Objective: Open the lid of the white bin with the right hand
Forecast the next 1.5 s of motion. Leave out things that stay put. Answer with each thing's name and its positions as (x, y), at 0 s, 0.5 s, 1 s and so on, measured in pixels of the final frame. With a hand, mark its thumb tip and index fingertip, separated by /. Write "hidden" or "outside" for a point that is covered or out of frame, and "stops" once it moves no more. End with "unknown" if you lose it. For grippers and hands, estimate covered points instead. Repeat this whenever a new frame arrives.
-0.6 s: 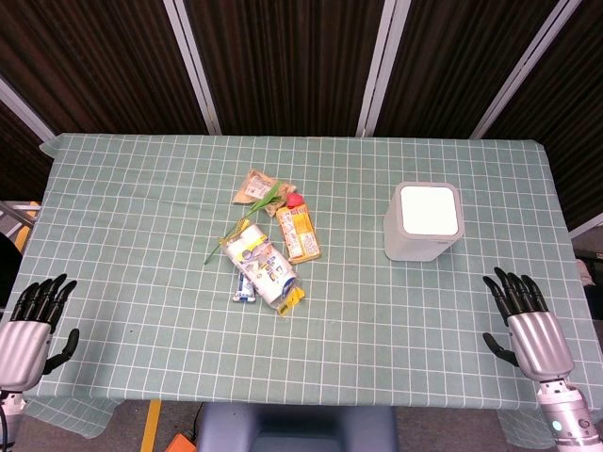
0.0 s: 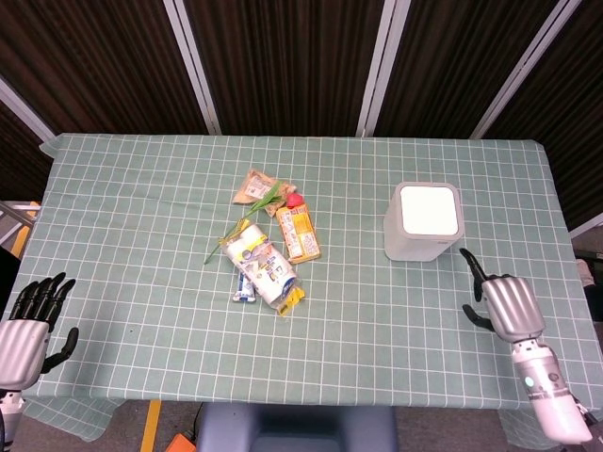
right hand: (464, 306)/(462, 250) (442, 282)/(435, 227) (437, 281)/(430, 223) (447, 280)/(445, 222)

